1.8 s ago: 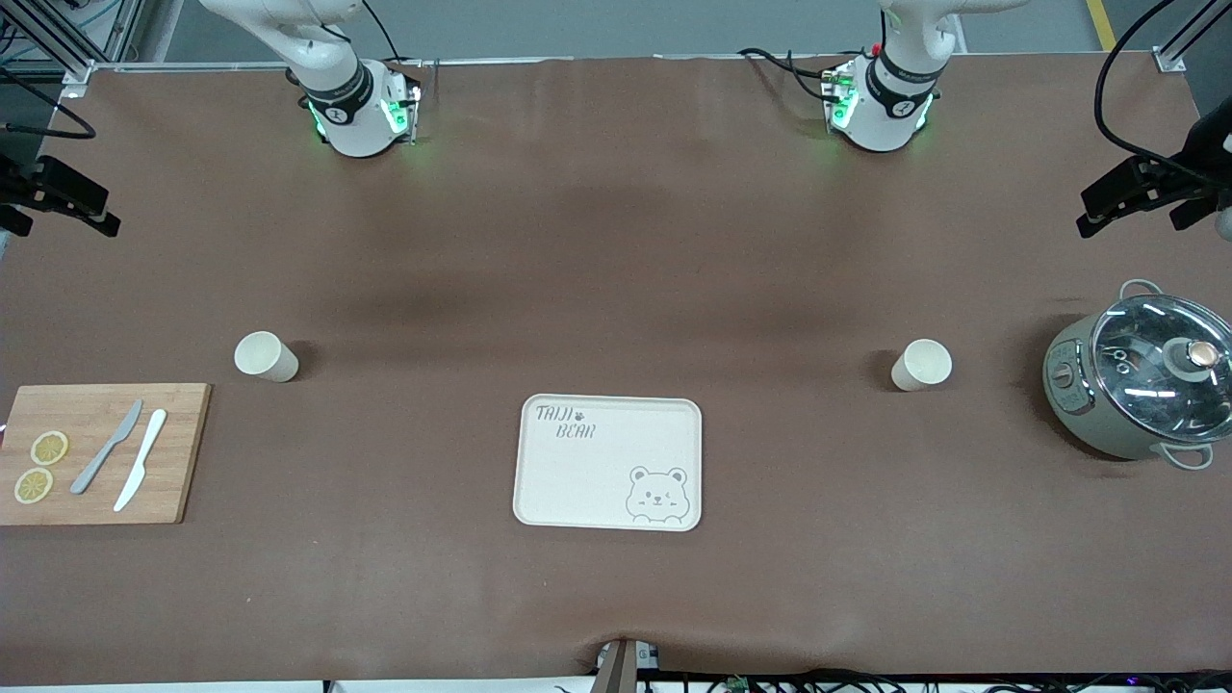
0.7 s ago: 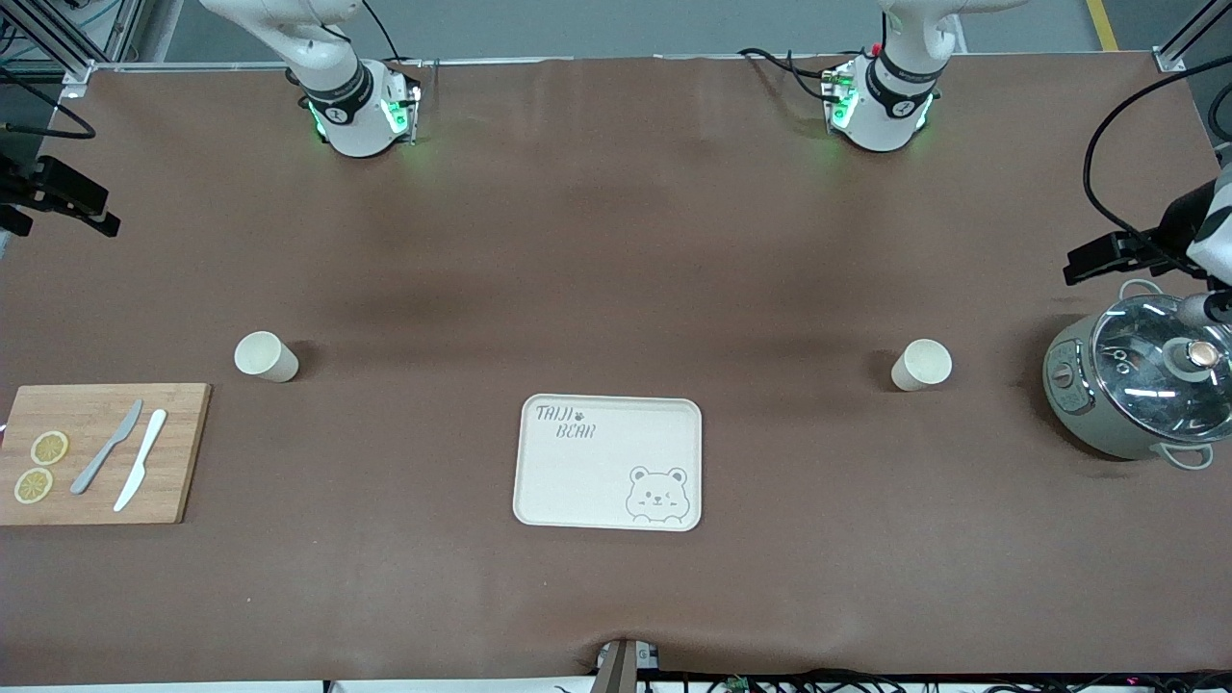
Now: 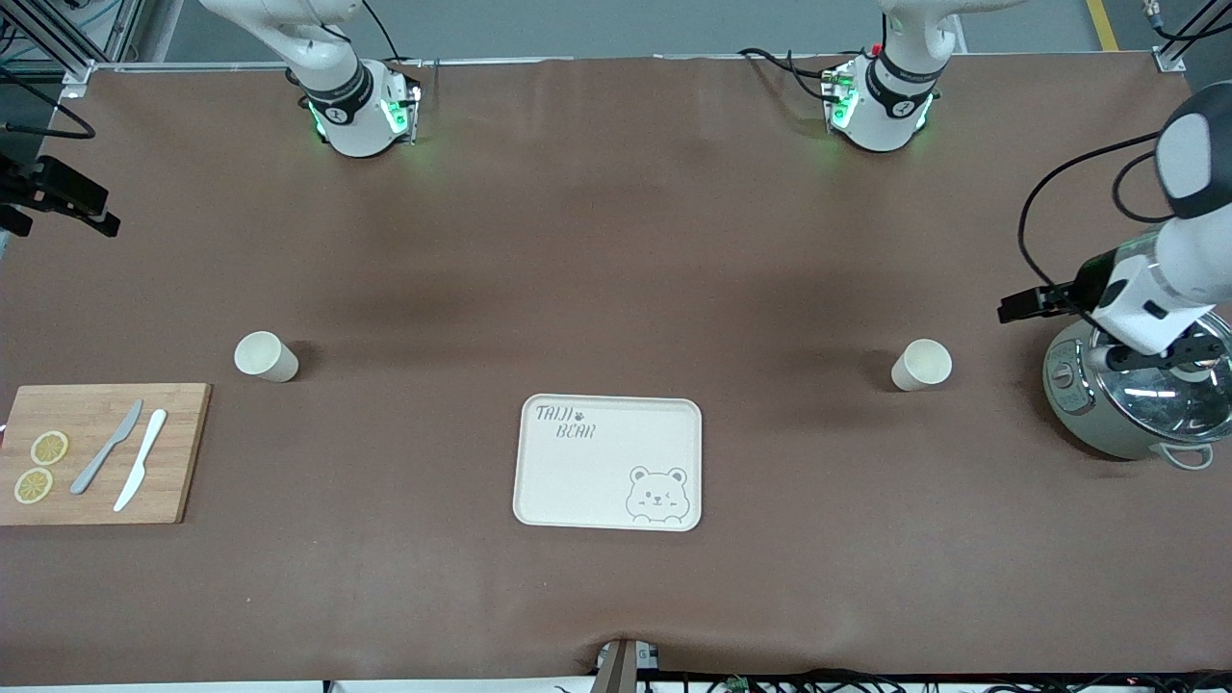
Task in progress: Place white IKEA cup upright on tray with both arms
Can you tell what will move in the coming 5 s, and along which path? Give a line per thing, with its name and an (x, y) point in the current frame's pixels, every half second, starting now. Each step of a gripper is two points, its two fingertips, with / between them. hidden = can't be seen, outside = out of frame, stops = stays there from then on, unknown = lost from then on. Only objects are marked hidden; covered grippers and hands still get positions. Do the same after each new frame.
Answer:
white cup: (922, 364) (922, 364) (922, 364) (922, 364) (921, 365) (912, 370) (859, 387) (794, 407) (721, 429) (681, 440) (675, 449)
robot's left gripper: (1004, 316)/(1066, 308) (957, 352)/(1012, 344) (929, 371)/(979, 364) (924, 370)/(964, 364) (933, 369)/(944, 367) (937, 368)/(939, 368) (889, 382)/(890, 382) (804, 404)/(806, 403) (734, 424)/(735, 423) (694, 435)/(695, 435) (687, 451)/(689, 450)
robot's right gripper: (33, 229)/(115, 230) (33, 229)/(115, 230) (33, 229)/(115, 230) (33, 229)/(115, 230) (33, 229)/(114, 230) (33, 229)/(114, 230) (33, 229)/(114, 230) (31, 229)/(112, 230) (29, 231)/(110, 231) (17, 256)/(100, 257) (20, 273)/(101, 275)

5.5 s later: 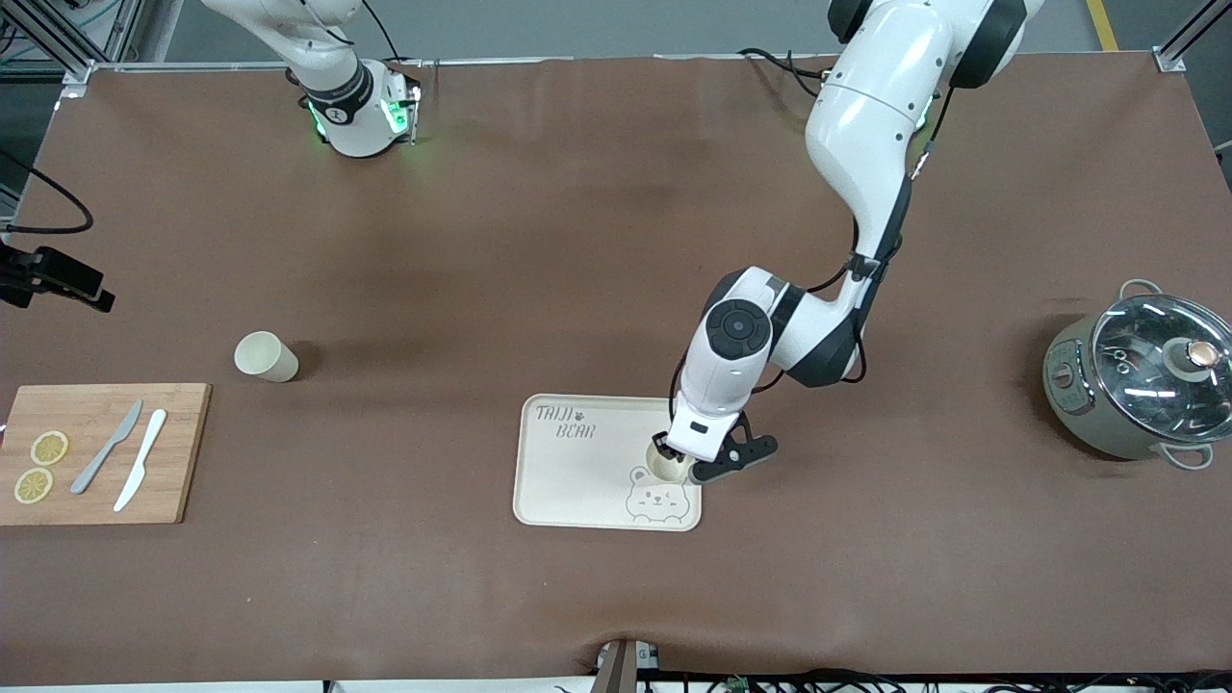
white cup: (266, 356) (266, 356) (266, 356) (266, 356) (266, 356) (266, 356) (266, 356) (266, 356) (267, 357) (285, 370) (336, 403)
robot's left gripper: (677, 457)/(695, 450) (738, 455)/(795, 429) (863, 412)/(925, 380) (996, 327)/(1070, 301) (1064, 246)/(1145, 230) (1094, 224)/(1181, 217) (1091, 210)/(1178, 207) (1089, 199)/(1175, 196) (1081, 203)/(1166, 200) stops
robot's right gripper: (33, 301)/(109, 305) (85, 314)/(150, 321) (97, 326)/(152, 337) (133, 336)/(179, 350) (153, 353)/(201, 363) (180, 364)/(226, 371) (201, 360)/(241, 364) (213, 353)/(251, 357) (239, 352)/(250, 353) (244, 362)/(245, 362) (314, 394)/(315, 394)

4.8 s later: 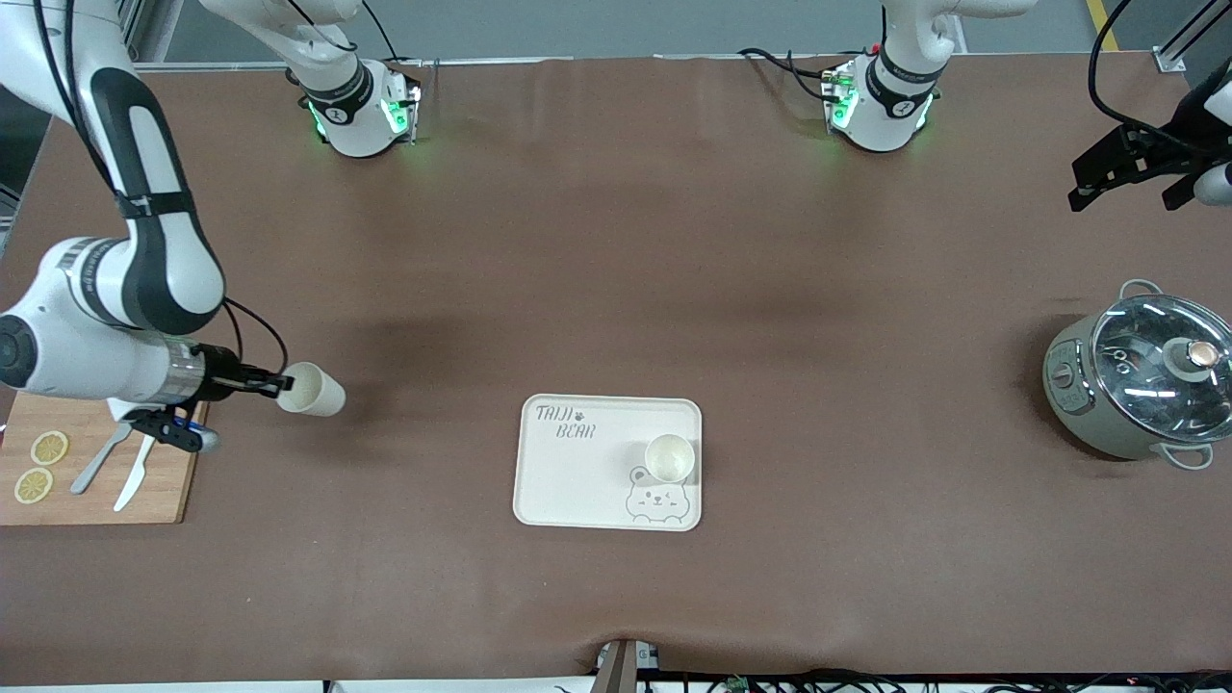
white cup: (310, 389) (377, 425) (436, 427) (495, 429) (547, 431) stops
robot's right gripper: (285, 381)/(286, 382) (355, 413)/(356, 414) (464, 430)/(465, 431) (520, 420)/(521, 421) (528, 418)/(535, 422) (512, 418)/(549, 441) (481, 402)/(525, 431) (367, 396)/(415, 433) (255, 369)/(312, 397) (148, 328)/(217, 344) (73, 290)/(150, 294)

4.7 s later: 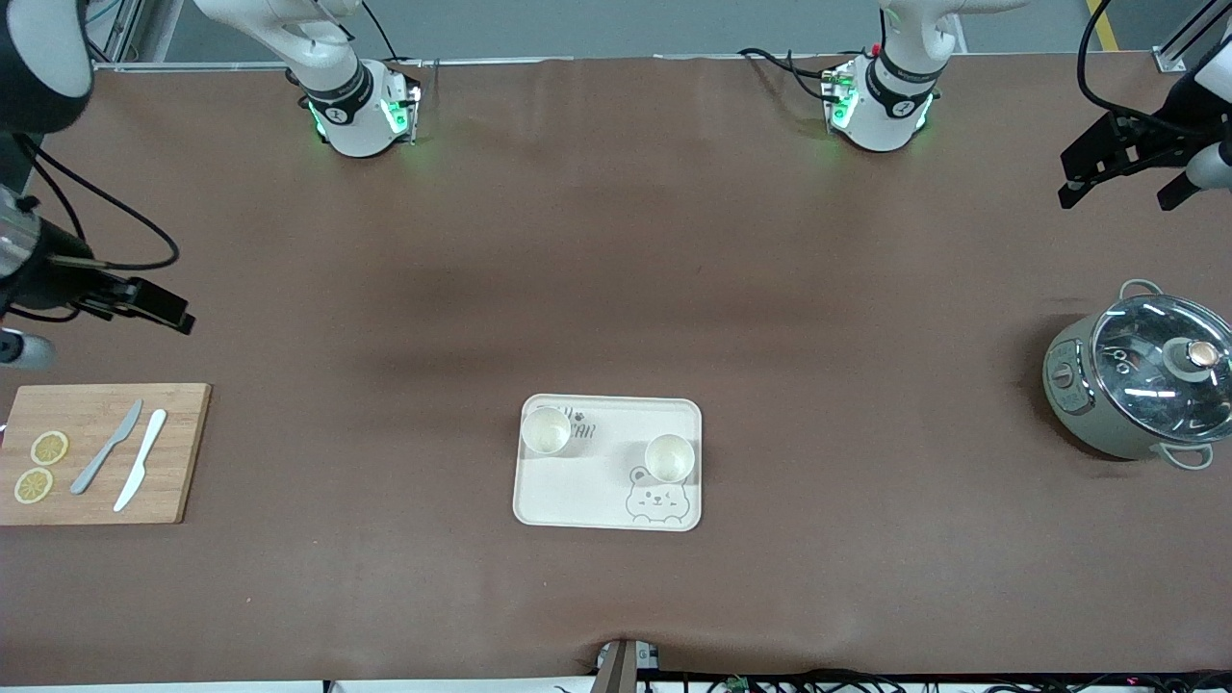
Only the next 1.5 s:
robot's right gripper: (117, 314)/(189, 327) (67, 285)/(144, 288) (55, 283)/(133, 282) (31, 272)/(113, 265)

